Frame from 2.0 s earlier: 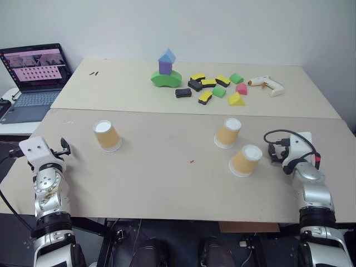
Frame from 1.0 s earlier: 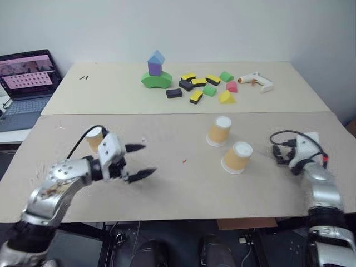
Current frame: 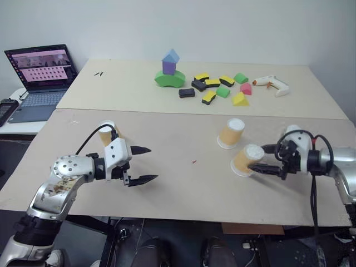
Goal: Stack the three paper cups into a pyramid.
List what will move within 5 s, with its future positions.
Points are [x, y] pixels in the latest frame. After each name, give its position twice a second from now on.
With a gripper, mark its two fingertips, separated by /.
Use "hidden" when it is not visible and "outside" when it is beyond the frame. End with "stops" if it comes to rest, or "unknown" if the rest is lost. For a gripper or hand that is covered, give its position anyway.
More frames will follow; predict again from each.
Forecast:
tan paper cup: [247, 160] [245, 159] [214, 153] [175, 145] [171, 153] stops
tan paper cup: [230, 133] [230, 133] [230, 133] [229, 133] [225, 132] [228, 133] [225, 132] [227, 133] [227, 133] [227, 132] [226, 127]
tan paper cup: [111, 135] [110, 135] [109, 135] [107, 136] [103, 137] [107, 136] [103, 137] [106, 136] stops
right gripper: [257, 148]/[248, 166] [253, 144]/[242, 161] [218, 138]/[210, 154] [176, 128]/[171, 146] [170, 134]/[166, 154] [234, 111]/[222, 126] [238, 121]/[224, 135] [231, 110]/[217, 120] [230, 115]/[217, 126] [230, 118]/[217, 129] [231, 114]/[217, 124]

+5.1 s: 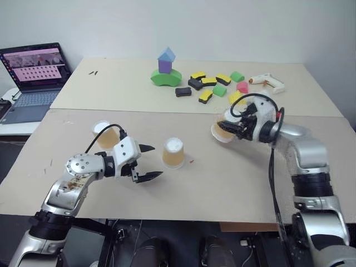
tan paper cup: [226, 126] [210, 146] [196, 150] [192, 151] [192, 151] [193, 151] [197, 152] stops
tan paper cup: [106, 136] [106, 136] [106, 136] [106, 136] [107, 136] [109, 136] [113, 133] [114, 130] [117, 129] [125, 127] [165, 119]
left gripper: [155, 148]/[164, 172] [155, 148]/[163, 172] [156, 148]/[163, 172] [155, 149]/[164, 172] [132, 150]/[147, 167] [90, 149]/[118, 155] [87, 133]/[115, 135] [101, 118]/[124, 122] [107, 118]/[129, 122] [115, 114]/[132, 118] [160, 98]/[173, 109]
right gripper: [231, 113]/[217, 123] [214, 134]/[202, 147] [198, 138]/[187, 153] [191, 133]/[182, 151] [207, 121]/[196, 136] [234, 111]/[219, 121] [228, 130]/[216, 145] [229, 145]/[220, 163] [230, 144]/[221, 163] [231, 144]/[221, 162] [234, 144]/[223, 162]

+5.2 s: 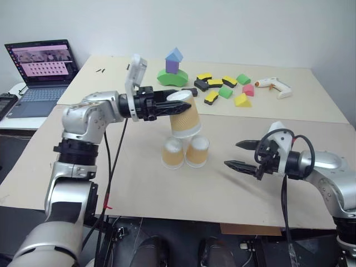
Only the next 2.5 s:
tan paper cup: [184, 115] [190, 126] [192, 130] stops
left gripper: [180, 91]/[191, 105] [191, 105]/[200, 122] [195, 109]/[202, 128] [198, 108]/[205, 128] [170, 73]/[184, 83] [133, 53]/[154, 55]
right gripper: [235, 145]/[224, 162] [240, 144]/[227, 162] [241, 143]/[227, 161] [242, 143]/[228, 160] [241, 143]/[227, 159] [243, 141]/[229, 156]

